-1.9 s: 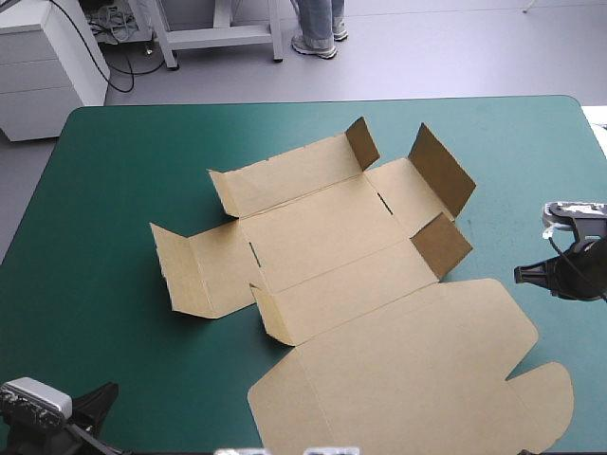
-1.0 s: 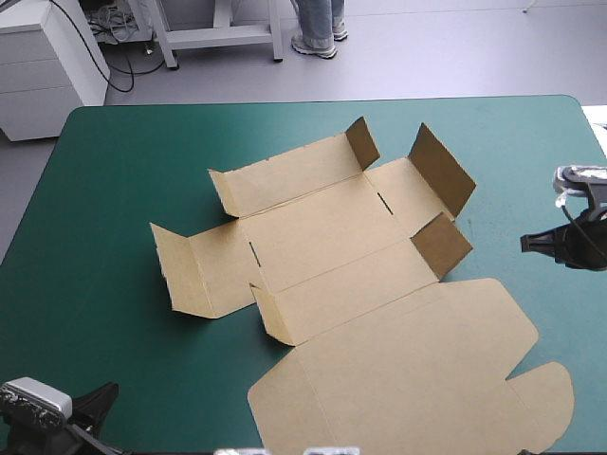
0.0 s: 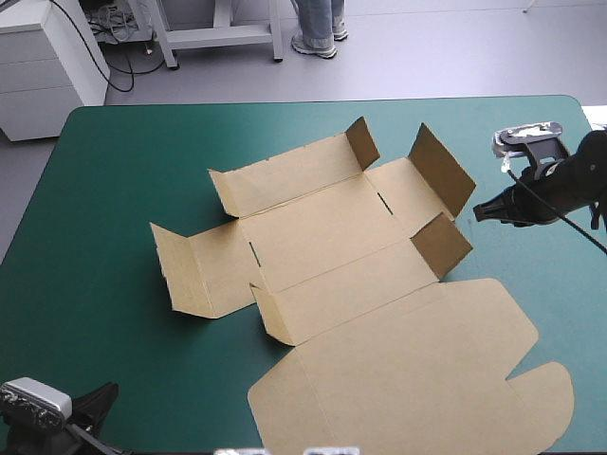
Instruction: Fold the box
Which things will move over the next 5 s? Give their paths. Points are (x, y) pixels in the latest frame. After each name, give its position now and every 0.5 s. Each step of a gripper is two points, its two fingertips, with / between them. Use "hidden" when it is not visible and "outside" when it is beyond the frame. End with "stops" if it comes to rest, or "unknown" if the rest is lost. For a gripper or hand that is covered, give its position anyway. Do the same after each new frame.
brown cardboard box: (370, 303) (370, 303) (370, 303) (370, 303) (370, 303) (370, 303) (372, 301) (363, 298) (342, 298) (326, 309) (322, 321)
right gripper: (503, 214)/(521, 225) (472, 221)/(491, 229) (452, 231)/(471, 233) (429, 243)/(452, 237) (426, 243)/(448, 237) (428, 245)/(440, 239) (426, 241)/(432, 236) (408, 231)/(412, 227) (376, 220)/(378, 216) (342, 225)/(343, 220) (318, 236)/(318, 231)

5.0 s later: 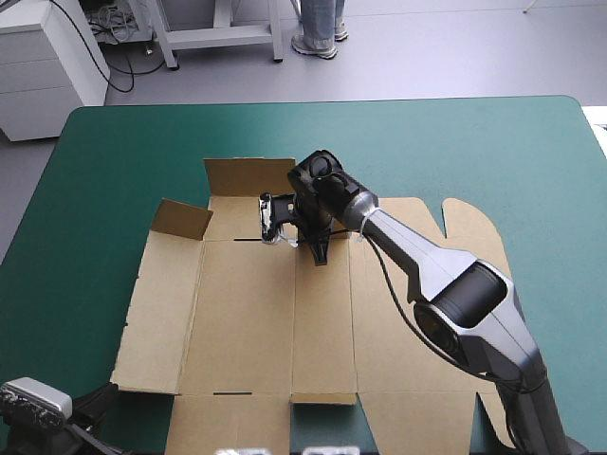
left gripper: (112, 384)/(117, 387) (112, 384)/(117, 387) (112, 384)/(117, 387) (112, 384)/(117, 387) (112, 384)/(117, 387) (113, 384)/(117, 387) (98, 379)/(129, 392) (91, 373)/(128, 385) (108, 345)/(139, 358) (129, 313)/(153, 327) (137, 293)/(150, 314)
right gripper: (318, 236)/(318, 231) (316, 238)/(315, 222) (306, 219)/(307, 199) (306, 176)/(319, 158) (435, 249)/(457, 233) (471, 339)/(481, 333) (484, 362)/(490, 358) stops

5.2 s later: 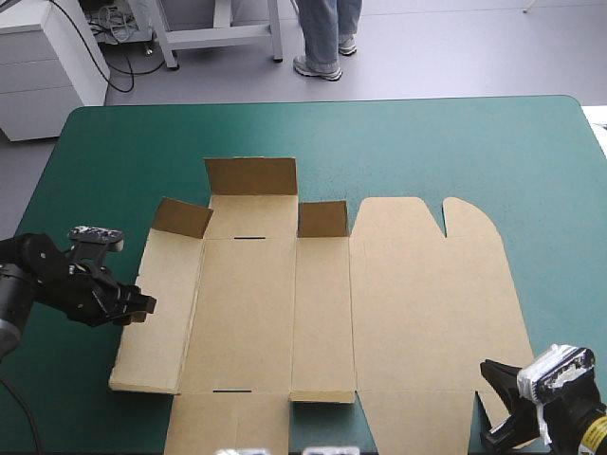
brown cardboard box: (322, 318) (322, 318) (323, 318) (325, 319) (326, 325) (305, 289) (340, 289) (312, 296) (295, 306) (304, 307) (305, 305)
left gripper: (135, 292)/(141, 318) (136, 288)/(138, 303) (148, 327)/(154, 322) (169, 332)/(177, 327) (172, 323)/(178, 321) (160, 254)/(164, 257) (217, 217)/(221, 221) (224, 190)/(227, 195) (241, 189)/(243, 195) (261, 195)/(262, 201) (268, 190)/(268, 196)
right gripper: (481, 365)/(487, 361) (481, 365)/(487, 361) (480, 365)/(485, 361) (476, 361)/(481, 357) (476, 361)/(481, 357) (473, 363)/(479, 359) (473, 363)/(479, 359) (472, 364)/(477, 360) (472, 365)/(477, 361) (472, 364)/(478, 360) (483, 353)/(496, 346)

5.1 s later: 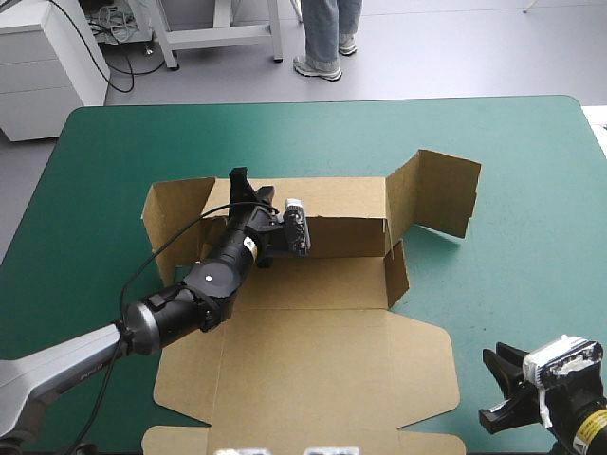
brown cardboard box: (305, 305) (305, 305) (305, 305) (305, 305) (305, 305) (306, 305) (306, 305) (306, 308) (302, 310) (296, 312) (293, 312)
right gripper: (485, 352)/(499, 344) (487, 340)/(520, 329) (501, 275)/(537, 270) (481, 204)/(516, 201) (438, 148)/(470, 141) (407, 138)/(436, 130) (394, 147)/(419, 140) (403, 167)/(417, 163) (414, 191)/(422, 188) (421, 217)/(427, 217) (413, 258)/(419, 260)

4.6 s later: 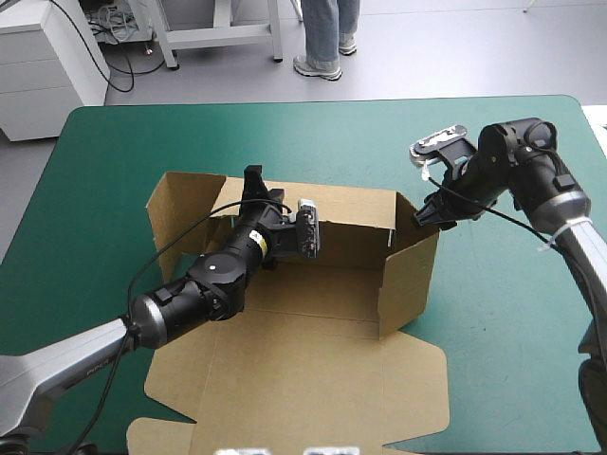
brown cardboard box: (295, 312) (293, 312) (294, 311) (296, 310) (297, 308) (307, 305) (317, 301) (327, 301) (373, 300) (377, 293) (372, 286)
left gripper: (280, 190)/(280, 196) (280, 190)/(280, 196) (280, 190)/(280, 196) (280, 190)/(280, 196) (281, 190)/(281, 196) (281, 185)/(284, 214) (286, 192)/(290, 233) (270, 201)/(277, 245) (235, 188)/(253, 229) (185, 201)/(215, 233) (114, 275)/(144, 283)
right gripper: (422, 225)/(429, 225) (411, 266)/(417, 269) (400, 263)/(411, 265) (388, 259)/(406, 259) (382, 253)/(398, 252) (387, 243)/(397, 242) (385, 234)/(393, 233) (392, 229)/(400, 229) (444, 218)/(451, 217) (434, 202)/(442, 201) (423, 200)/(431, 198)

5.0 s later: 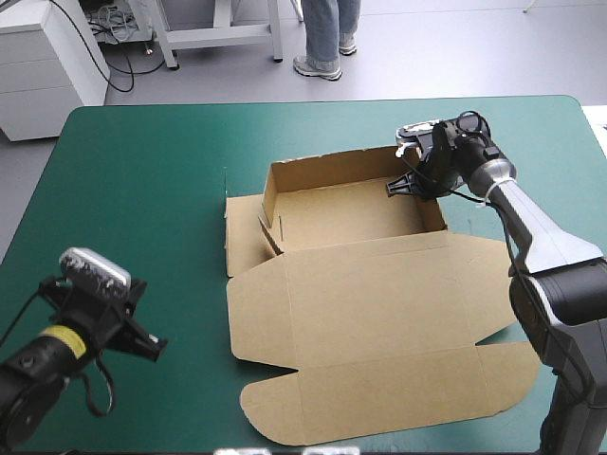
brown cardboard box: (372, 286) (370, 290) (368, 291) (367, 291) (367, 291) (365, 292) (365, 258) (375, 238) (384, 245) stops
left gripper: (114, 275)/(144, 283) (125, 332)/(136, 336) (128, 343)/(135, 346) (128, 344)/(135, 347) (128, 344)/(135, 347) (128, 344)/(135, 347) (128, 344)/(135, 347) (123, 330)/(156, 344) (132, 290)/(167, 297) (141, 255)/(163, 261) (168, 237)/(178, 245)
right gripper: (423, 200)/(431, 198) (419, 202)/(428, 200) (412, 178)/(433, 174) (409, 172)/(437, 166) (403, 191)/(431, 183) (406, 197)/(422, 192) (439, 160)/(447, 158) (473, 143)/(480, 141) (478, 150)/(485, 148) stops

